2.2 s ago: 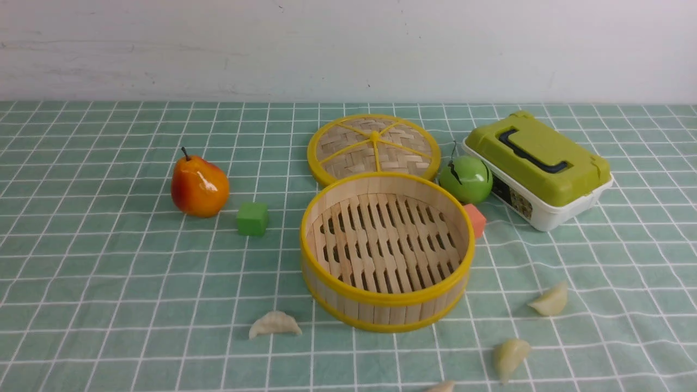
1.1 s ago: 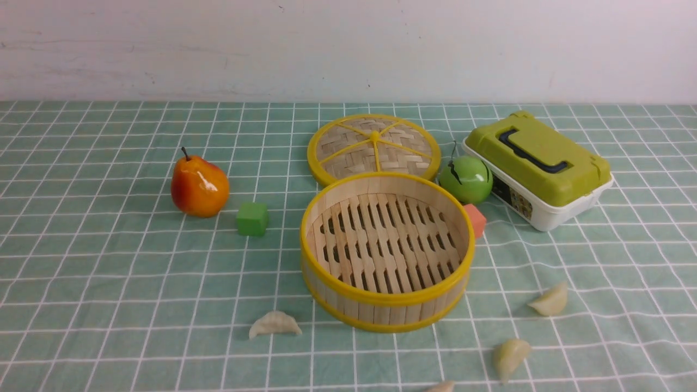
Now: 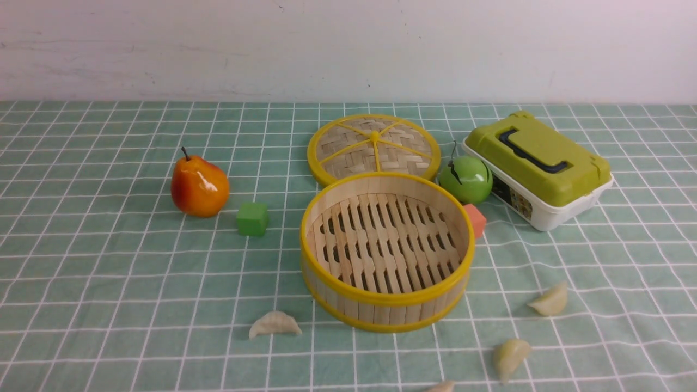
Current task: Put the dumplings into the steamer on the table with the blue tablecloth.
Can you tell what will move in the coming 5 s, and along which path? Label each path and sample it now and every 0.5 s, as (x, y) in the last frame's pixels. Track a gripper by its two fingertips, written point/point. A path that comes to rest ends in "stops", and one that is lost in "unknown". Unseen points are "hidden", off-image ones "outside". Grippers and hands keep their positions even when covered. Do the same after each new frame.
white dumpling: (276, 324) (276, 324) (276, 324) (276, 324) (278, 322) (281, 319) (284, 316) (363, 232) (395, 209) (399, 215) hidden
robot's left gripper: outside outside outside (50, 349)/(50, 349) (217, 302)/(255, 323) (282, 299)/(305, 332) (297, 300)/(307, 310) (407, 173)/(423, 174) (412, 210)/(433, 210) (410, 134)/(454, 139) (429, 317)/(461, 353)

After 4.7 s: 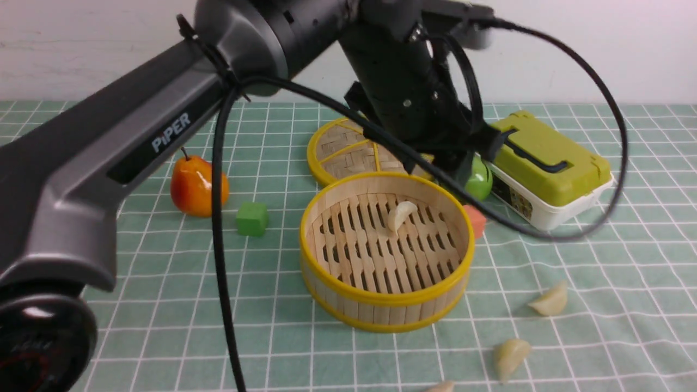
white dumpling: (439, 390) (438, 385) (436, 363) (390, 268) (362, 218) (364, 225) (366, 228) (367, 228) (365, 228) hidden hidden
pale green dumpling: (511, 357) (511, 357) (511, 357) (511, 357) (511, 357) (511, 357) (509, 357) (504, 353) (499, 306) (407, 272) (379, 262)
robot's left gripper: (447, 148)/(494, 163) (431, 363)/outside (435, 388)/outside (431, 239)/(459, 250) (351, 220)/(374, 222) (341, 177)/(382, 180) (289, 125)/(289, 125) (187, 292)/(187, 292) (87, 346)/(87, 346) (78, 349)/(78, 350) (86, 356)/(86, 356)
robot's right gripper: outside outside outside outside outside (636, 360)/(661, 350) (499, 357)/(548, 354) (480, 355)/(514, 355) (493, 333)/(512, 332) (372, 265)/(389, 258) (366, 277)/(400, 263)

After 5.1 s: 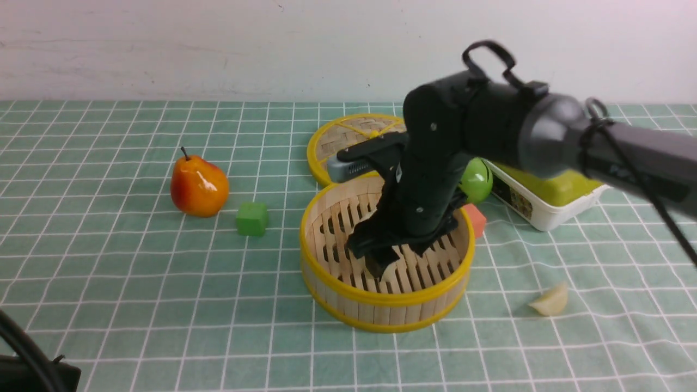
pale green dumpling: (550, 302) (550, 302) (550, 302) (545, 292) (539, 280) (534, 268) (438, 245) (420, 254) stops
robot's left gripper: (86, 355)/(87, 356) (89, 358)/(90, 358) (89, 357)/(91, 359) (90, 358)/(93, 360) (89, 358)/(93, 360) (86, 356)/(91, 358) (83, 364)/(89, 368) outside outside outside outside
robot's right gripper: (370, 273)/(409, 254) (478, 213)/(517, 195) (544, 286)/(574, 269) (526, 295)/(565, 294) (516, 304)/(537, 305) (515, 270)/(531, 270) (406, 230)/(420, 227) (403, 225)/(438, 217) (539, 182)/(541, 181) outside outside

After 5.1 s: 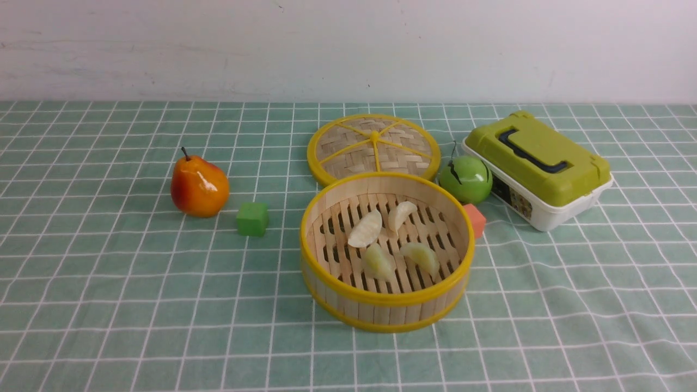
robot's left gripper: outside outside outside outside outside (7, 365)/(12, 368) outside outside outside outside outside

